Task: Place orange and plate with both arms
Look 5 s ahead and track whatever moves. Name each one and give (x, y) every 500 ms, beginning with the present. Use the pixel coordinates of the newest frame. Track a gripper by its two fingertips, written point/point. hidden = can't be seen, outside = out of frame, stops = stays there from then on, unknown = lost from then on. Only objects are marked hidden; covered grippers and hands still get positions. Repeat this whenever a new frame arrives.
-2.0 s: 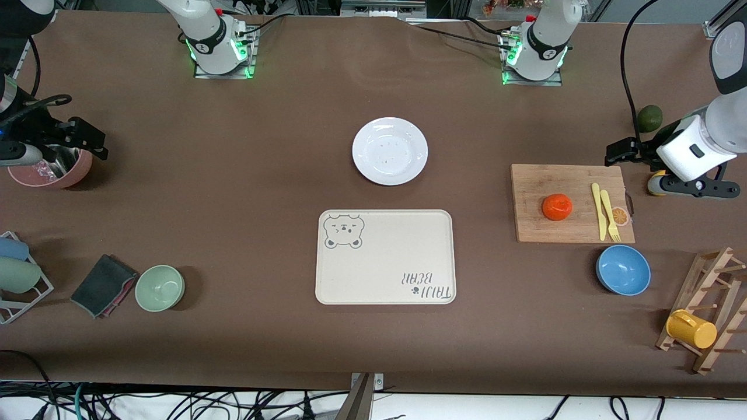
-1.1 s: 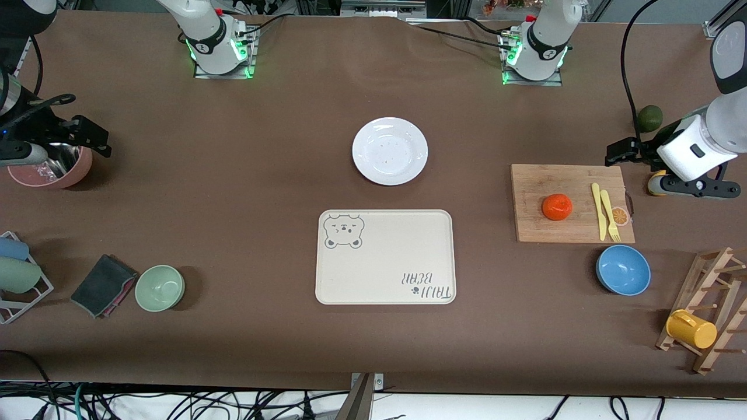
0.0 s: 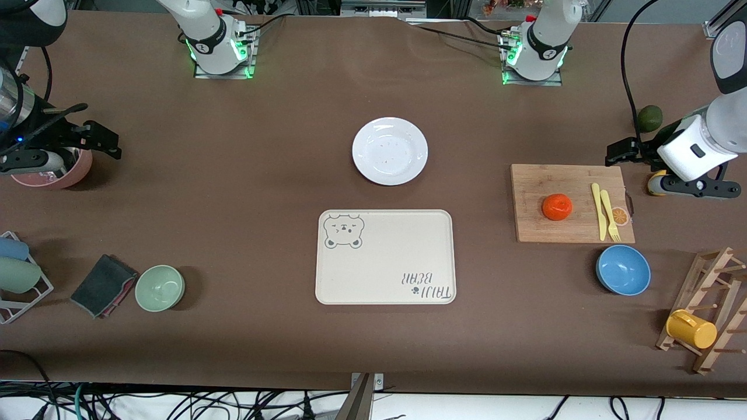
orange fruit: (557, 207) (557, 207) (557, 207) (557, 207) (557, 207) (557, 207) (557, 207) (556, 207) (555, 206) (540, 204) (496, 188)
robot's left gripper: (608, 162)/(650, 167) (608, 162)/(650, 167) (607, 160)/(649, 165) (602, 162)/(642, 167) (584, 200)/(618, 201) (561, 210)/(592, 208) (549, 211)/(578, 208) (544, 212)/(573, 209) (546, 212)/(567, 209) (545, 212)/(567, 210) (481, 197)/(503, 191)

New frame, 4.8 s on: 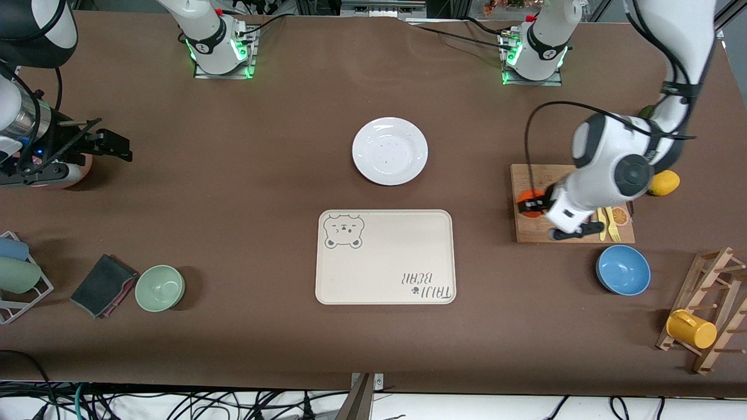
orange fruit: (532, 203) (453, 170) hidden hidden hidden (391, 147) stops
robot's left gripper: (521, 209)/(543, 205) (438, 176)/(460, 168) (377, 146)/(398, 140) (379, 150)/(399, 144) (379, 155)/(405, 147) (392, 173)/(421, 160) (474, 206)/(505, 188) (577, 215)/(612, 205) (645, 202)/(683, 200) (642, 183)/(685, 183) (625, 176)/(669, 178)
robot's right gripper: (86, 161)/(129, 157) (86, 161)/(129, 157) (86, 161)/(128, 157) (86, 161)/(129, 157) (94, 161)/(134, 156) (125, 150)/(161, 143) (198, 141)/(222, 135) (247, 149)/(265, 138) (298, 160)/(310, 149) (338, 161)/(347, 148) (352, 160)/(363, 149)

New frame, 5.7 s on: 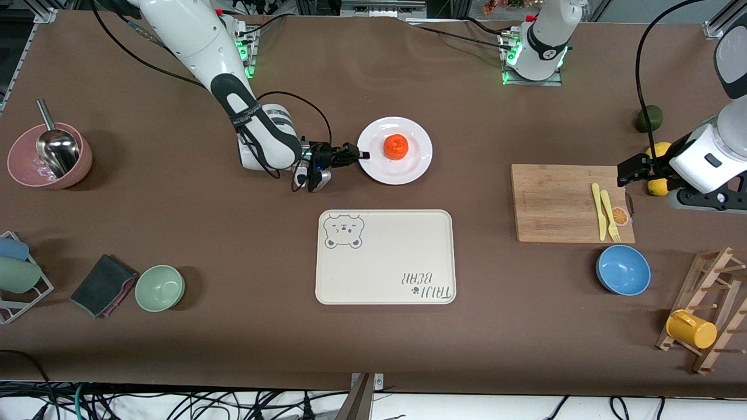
orange fruit: (396, 146) (402, 162) (404, 193) (400, 233) (396, 266) stops
white round plate: (394, 150) (398, 157) (401, 185) (397, 224) (394, 258) stops
robot's right gripper: (367, 157)/(370, 154) (370, 161)/(370, 161) (371, 187)/(372, 186) (364, 229)/(365, 229) (362, 256)/(363, 255) (363, 257)/(370, 253) (350, 262)/(368, 249) (321, 271)/(345, 252) (266, 262)/(293, 242) (187, 231)/(223, 215) (105, 194)/(149, 183)

